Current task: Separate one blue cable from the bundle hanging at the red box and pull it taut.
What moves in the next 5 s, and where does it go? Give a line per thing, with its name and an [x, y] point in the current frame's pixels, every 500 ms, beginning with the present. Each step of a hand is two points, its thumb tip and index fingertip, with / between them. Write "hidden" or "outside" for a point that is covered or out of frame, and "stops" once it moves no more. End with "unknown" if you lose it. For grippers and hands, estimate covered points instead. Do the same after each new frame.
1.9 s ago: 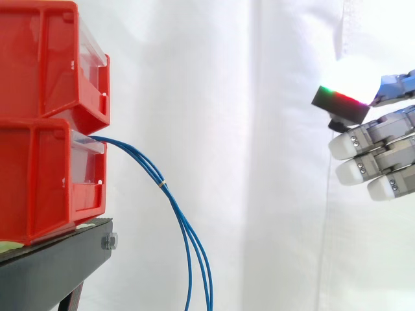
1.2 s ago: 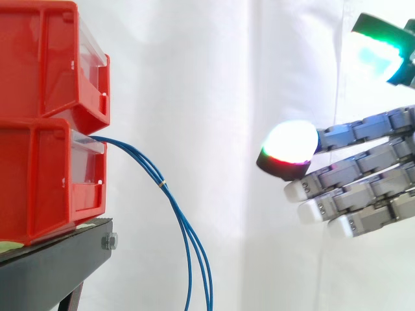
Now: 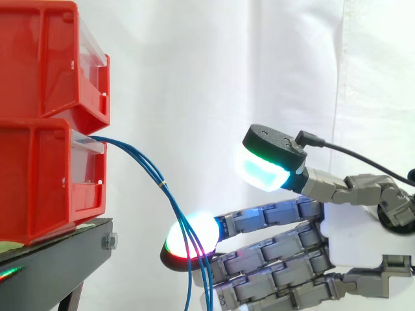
blue cable: [178, 209] [178, 209] [180, 209] [184, 208] [177, 209] [178, 209] [180, 209] [185, 208] [191, 205] [200, 202] [222, 185]
blue cable: [177, 211] [177, 211] [180, 211] [183, 210] [176, 211] [177, 211] [179, 211] [184, 209] [189, 206] [197, 203] [217, 187]
blue cable with tape band: [175, 211] [174, 211] [178, 211] [182, 210] [175, 211] [175, 211] [177, 211] [182, 210] [188, 207] [194, 202] [212, 183]
five-fingered robot hand: [243, 168]/[176, 233] [213, 163]/[132, 235] [204, 172]/[137, 238] [198, 168]/[139, 230] [183, 175]/[126, 234] [182, 173]/[126, 231] [186, 168]/[135, 222] [188, 165]/[144, 214] [189, 160]/[150, 206] [189, 151]/[156, 195] [197, 142]/[171, 175]

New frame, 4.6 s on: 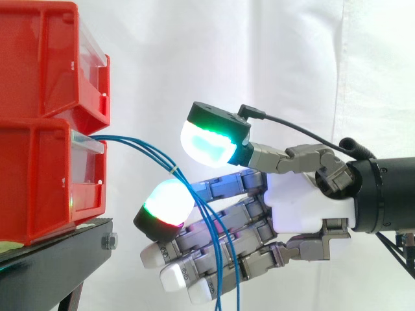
blue cable: [202, 201] [227, 181] [246, 165] [246, 165] [249, 164] [253, 164] [255, 162] [253, 158] [248, 132] stops
blue cable: [198, 202] [221, 183] [240, 168] [239, 168] [244, 167] [248, 165] [249, 163] [246, 157] [242, 134] stops
blue cable with tape band: [196, 201] [216, 178] [232, 161] [233, 164] [237, 161] [240, 159] [241, 156] [239, 152] [234, 128] stops
five-fingered robot hand: [189, 150]/[158, 192] [198, 141]/[175, 170] [206, 133]/[189, 152] [210, 132]/[192, 153] [214, 133]/[193, 154] [217, 134]/[194, 155] [215, 133]/[195, 153] [206, 130]/[198, 147] [209, 108]/[194, 124] [203, 107]/[196, 124] [200, 107]/[197, 123]

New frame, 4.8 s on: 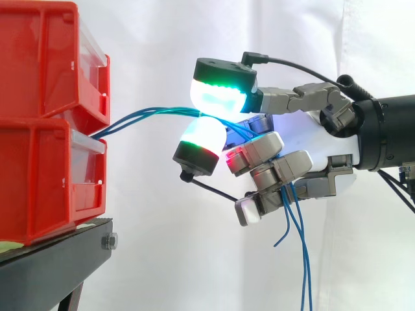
robot's hand: [249, 127] [252, 131] [253, 127] [253, 130] [247, 126] [246, 131] [243, 121] [243, 127] [246, 130] [244, 123] [244, 128]

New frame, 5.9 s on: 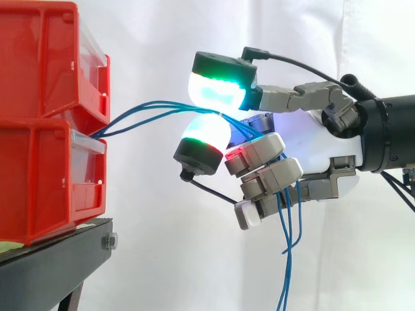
blue cable: [243, 125] [242, 126] [244, 126] [243, 128] [242, 128] [242, 129] [241, 130] [244, 129] [247, 131] [246, 132] [261, 109]
blue cable: [237, 126] [237, 126] [238, 126] [237, 129] [236, 129] [236, 130] [236, 131] [231, 135] [238, 134] [242, 135] [210, 141]
blue cable with tape band: [238, 122] [237, 124] [236, 124] [243, 121] [237, 124] [222, 154] [208, 184] [204, 196] [205, 197] [202, 200] [184, 204]
five-fingered robot hand: [197, 102]/[201, 120] [202, 104]/[202, 122] [207, 104]/[200, 121] [206, 80]/[196, 119] [207, 106]/[198, 121] [204, 105]/[198, 121] [202, 104]/[198, 121] [209, 111]/[196, 121] [208, 94]/[197, 121] [206, 103]/[205, 129] [217, 85]/[219, 105]

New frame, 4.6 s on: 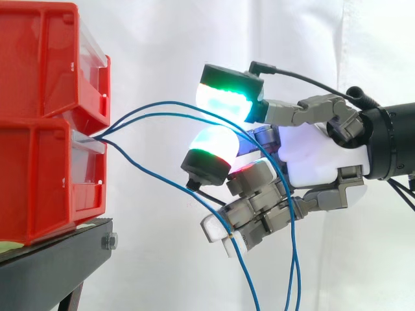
blue cable: [245, 133] [265, 103] [268, 88] [267, 97] [273, 107] [268, 117] [268, 118] stops
blue cable: [241, 135] [202, 143] [207, 143] [209, 144] [202, 149] [198, 152] stops
blue cable with tape band: [201, 201] [180, 205] [174, 213] stops
five-fingered robot hand: [205, 113]/[209, 132] [220, 78]/[222, 98] [224, 64]/[226, 86] [224, 76]/[228, 91] [228, 86]/[233, 102] [231, 96]/[233, 111] stops

